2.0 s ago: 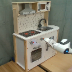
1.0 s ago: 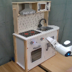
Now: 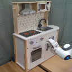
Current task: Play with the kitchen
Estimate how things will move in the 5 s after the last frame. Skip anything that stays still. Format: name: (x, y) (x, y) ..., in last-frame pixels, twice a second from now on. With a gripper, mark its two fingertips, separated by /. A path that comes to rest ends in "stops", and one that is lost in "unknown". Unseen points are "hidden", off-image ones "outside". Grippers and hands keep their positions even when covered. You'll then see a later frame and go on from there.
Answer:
white toy oven door with window and grey handle: (36, 55) (36, 55) (36, 55) (36, 55) (36, 55) (36, 55) (36, 55) (37, 55) (37, 56) (38, 57) (39, 58)
gripper: (47, 41)/(48, 46) (47, 41)/(47, 46) (47, 41)/(47, 47) (46, 42)/(45, 48) (44, 43)/(43, 49) (42, 44)/(42, 49) (39, 43)/(40, 49) (39, 45)/(39, 47) (40, 47)/(40, 47) (42, 48)/(42, 48) (42, 49)/(42, 49)

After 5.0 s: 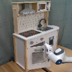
white toy oven door with window and grey handle: (39, 58) (40, 58) (40, 59) (40, 59) (40, 60) (40, 60) (40, 60) (40, 59) stops
gripper: (42, 49)/(42, 49) (43, 50)/(43, 50) (43, 51)/(43, 51) (43, 51)/(43, 51) (43, 52)/(43, 52) (45, 52)/(45, 52) (46, 49)/(45, 55) (46, 49)/(46, 56) (46, 49)/(45, 55) (45, 47)/(45, 54) (45, 44)/(46, 50)

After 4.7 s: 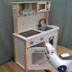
gripper: (45, 46)/(46, 53) (45, 42)/(46, 49) (45, 39)/(47, 46) (45, 36)/(48, 42) (45, 33)/(49, 39) (45, 30)/(49, 35) (45, 27)/(50, 32) (45, 25)/(51, 30) (46, 25)/(53, 28) (47, 26)/(54, 29) (48, 29)/(55, 31)

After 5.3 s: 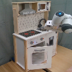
gripper: (48, 31)/(55, 33) (49, 34)/(56, 34) (48, 35)/(55, 36) (47, 37)/(54, 37) (50, 37)/(50, 37) (50, 39)/(50, 39) (49, 41)/(49, 41) (50, 44)/(50, 44) (51, 47)/(51, 47) (50, 48)/(50, 48) (50, 50)/(50, 50)

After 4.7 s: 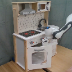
white toy oven door with window and grey handle: (39, 58) (40, 58) (40, 58) (40, 59) (40, 60) (40, 60) (40, 61) (40, 62) stops
gripper: (50, 49)/(50, 49) (50, 50)/(50, 50) (50, 51)/(50, 51) (50, 52)/(50, 52) (51, 54)/(51, 54) (51, 55)/(51, 55) (51, 56)/(51, 56) (49, 56)/(53, 57) (47, 54)/(54, 56) (47, 51)/(54, 54) (47, 49)/(53, 51)

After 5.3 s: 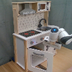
gripper: (47, 47)/(54, 49) (48, 44)/(55, 47) (50, 41)/(57, 44) (52, 38)/(59, 41) (53, 36)/(60, 38) (54, 35)/(61, 37) (54, 35)/(61, 37) (54, 36)/(61, 37) (53, 35)/(60, 35) (51, 36)/(57, 35) (49, 37)/(55, 37)

